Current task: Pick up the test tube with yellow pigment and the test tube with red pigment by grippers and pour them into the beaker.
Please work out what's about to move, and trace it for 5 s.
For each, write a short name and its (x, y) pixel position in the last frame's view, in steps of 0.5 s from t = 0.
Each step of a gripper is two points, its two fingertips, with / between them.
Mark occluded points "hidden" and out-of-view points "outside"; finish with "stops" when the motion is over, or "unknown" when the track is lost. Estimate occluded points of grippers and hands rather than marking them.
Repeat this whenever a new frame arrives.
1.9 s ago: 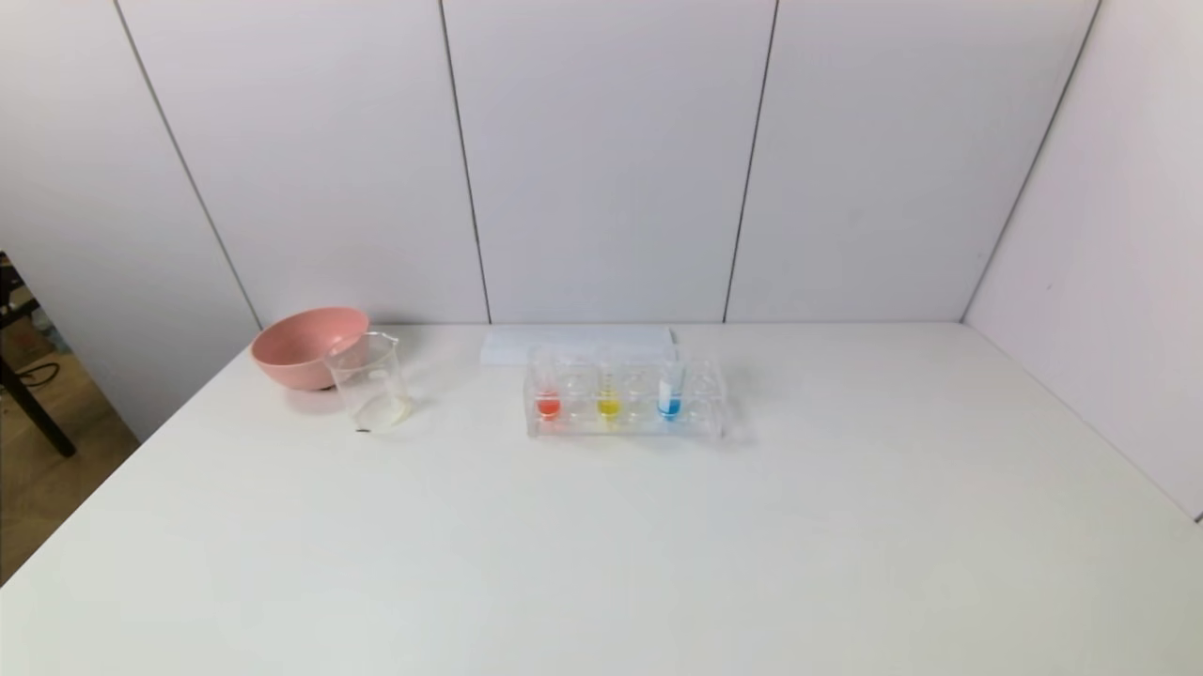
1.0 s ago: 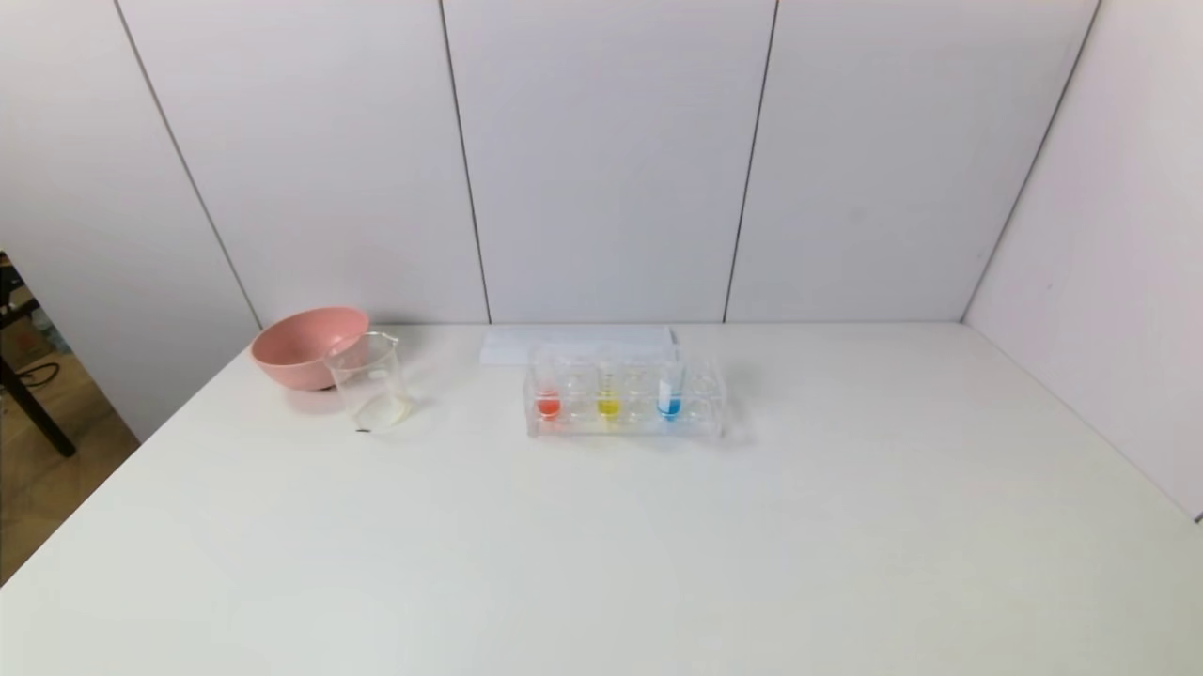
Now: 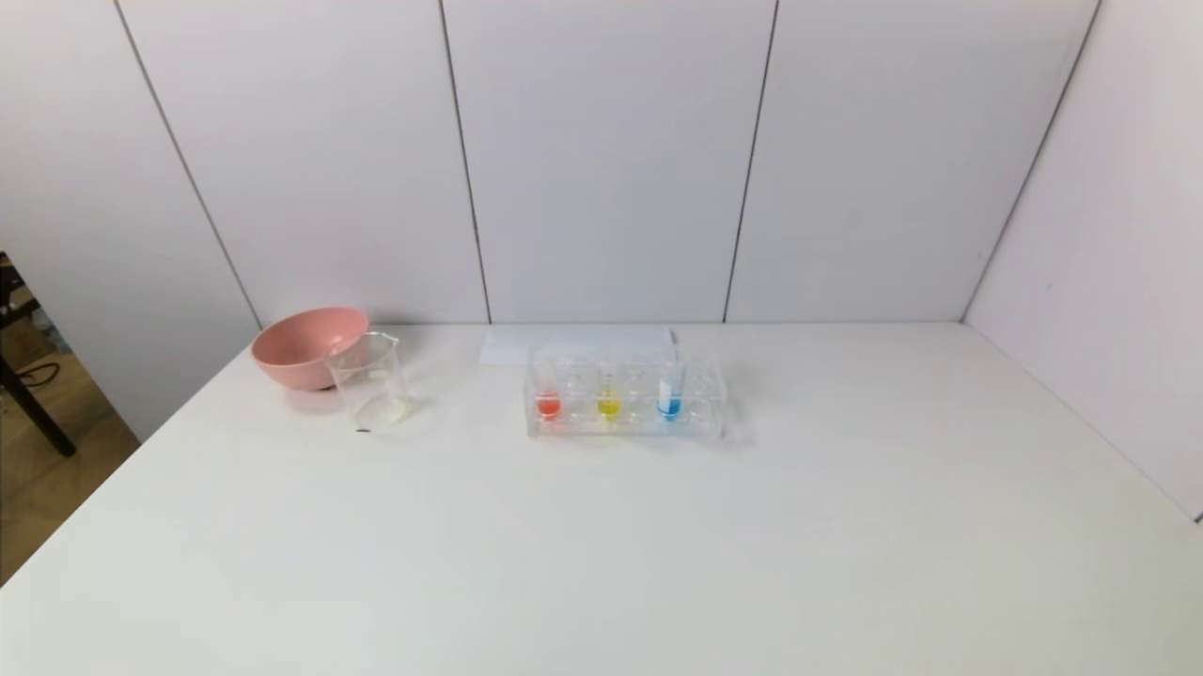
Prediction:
robot's left gripper: outside outside/(69, 597) (91, 399)/(205, 418) (271, 347)/(366, 360) (401, 332)/(485, 343) (455, 351)/(541, 362) (473, 364)/(558, 374) (491, 377)/(574, 387) (501, 373)/(581, 382) (503, 364)/(581, 371) (507, 365)/(583, 372)

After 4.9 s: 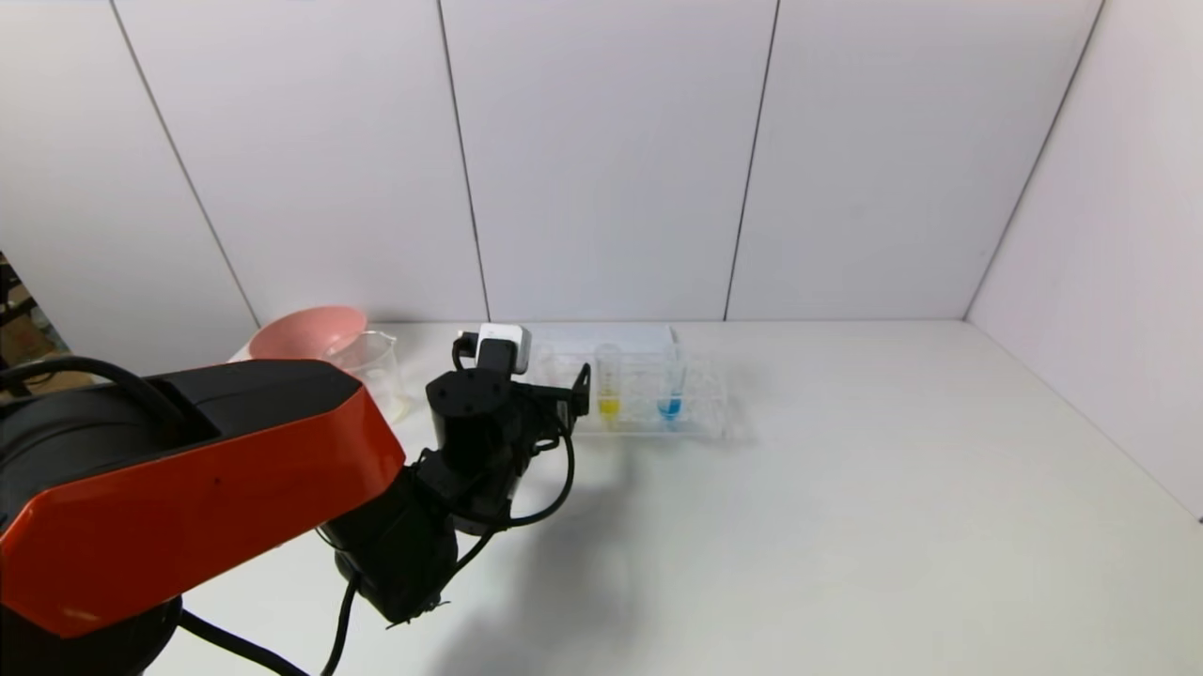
test tube with red liquid: (547, 383) (547, 383) (547, 383) (547, 383) (547, 383) (546, 381) (545, 378) (544, 365) (542, 354) (540, 344) (534, 336)
robot's left gripper: (506, 364)/(583, 370) (505, 363)/(582, 369) (506, 362)/(582, 369) (512, 367)/(584, 373) (538, 370)/(559, 372) (540, 369)/(557, 371) (540, 365)/(557, 367) (538, 354)/(556, 355) (537, 341)/(556, 343) (533, 328)/(552, 330) (531, 326)/(550, 329)

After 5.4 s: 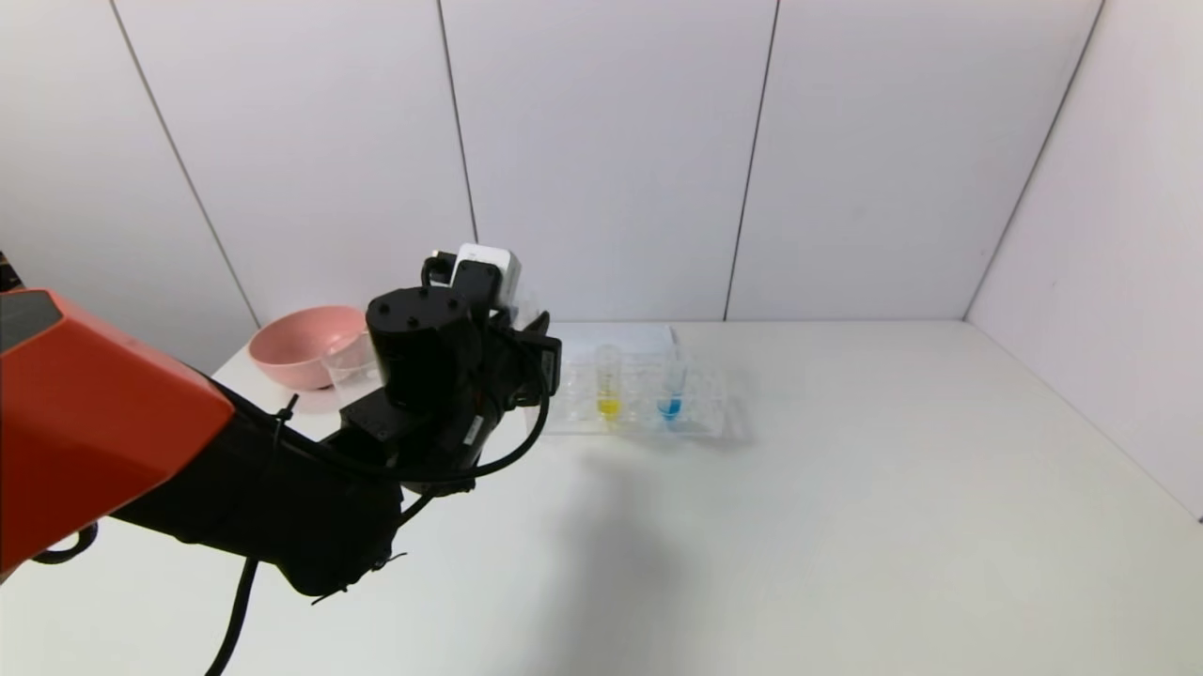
test tube with red liquid: (528, 330) (475, 304) (421, 278) (349, 270) (292, 277) (219, 290) (209, 299) (219, 301) (229, 309) (236, 321) (244, 334)
robot's left gripper: (521, 314)/(541, 318) (490, 285)/(512, 288) (418, 259)/(440, 261) (348, 251)/(369, 252) (286, 259)/(308, 259) (211, 272)/(234, 272) (200, 284)/(222, 284) (214, 284)/(234, 285) (223, 292)/(241, 294) (232, 301)/(248, 304) (250, 322)/(264, 328)

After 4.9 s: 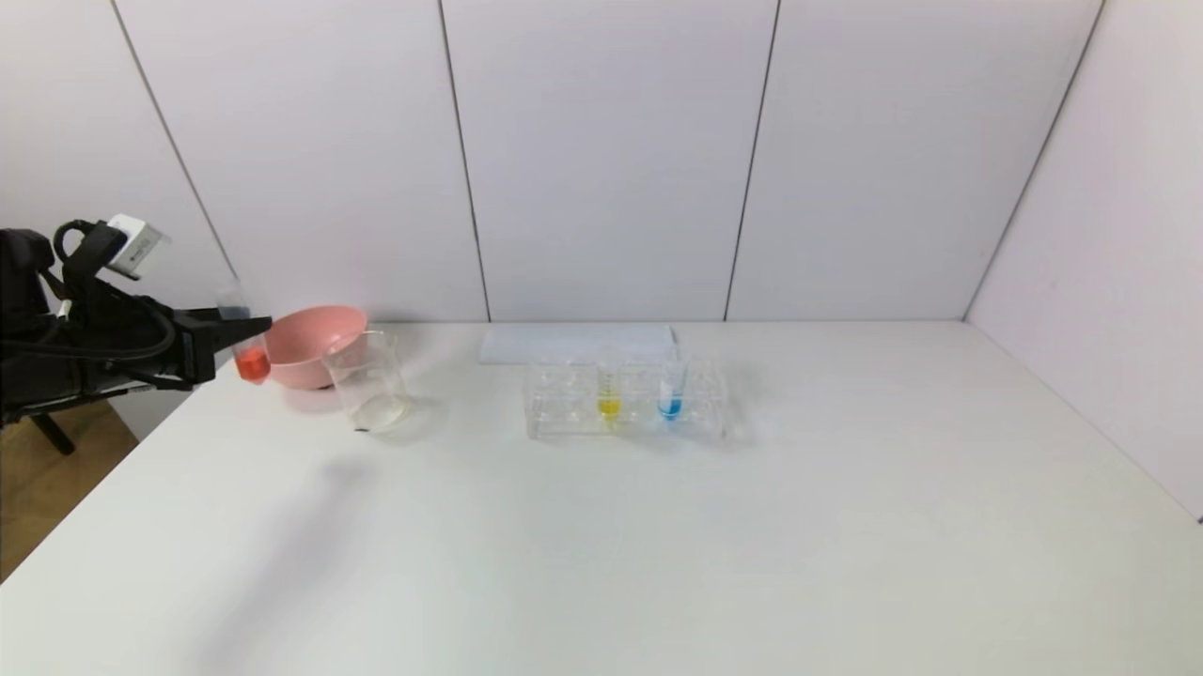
test tube with red liquid: (243, 332) (247, 338) (263, 340) (268, 344) (266, 345) (263, 341) (258, 336) (258, 333) stops
robot's left gripper: (246, 316)/(260, 321) (252, 322)/(266, 328) (266, 324)/(279, 331) (274, 331)/(285, 340) (275, 330)/(284, 342) (274, 328)/(281, 342) (270, 323)/(276, 337) (271, 321)/(275, 337) (273, 323)/(276, 339) stops

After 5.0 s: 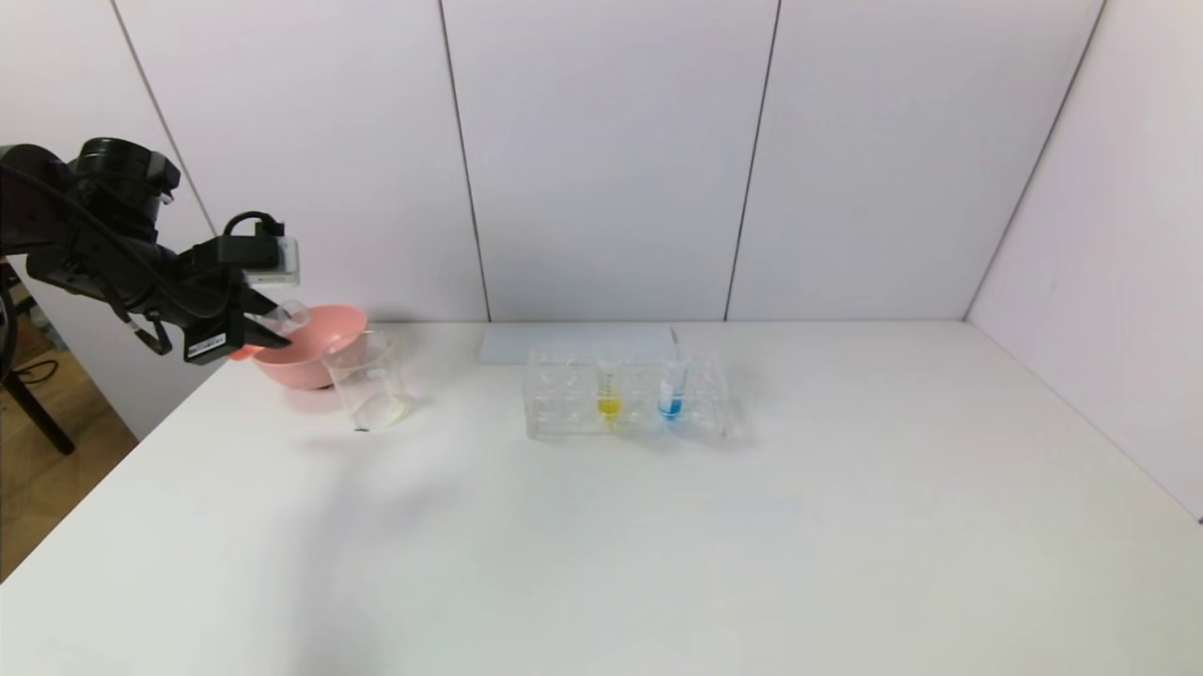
test tube with red liquid: (267, 330) (268, 330) (269, 330) (271, 330) (275, 331) (281, 333) (284, 334) (288, 334) (292, 334) stops
robot's left gripper: (282, 321)/(283, 338) (283, 322)/(284, 339) (284, 322)/(284, 340) (287, 322)/(285, 339) (287, 323)/(285, 341) (291, 325)/(289, 342) (296, 325)/(293, 342) (302, 326)/(299, 343) stops

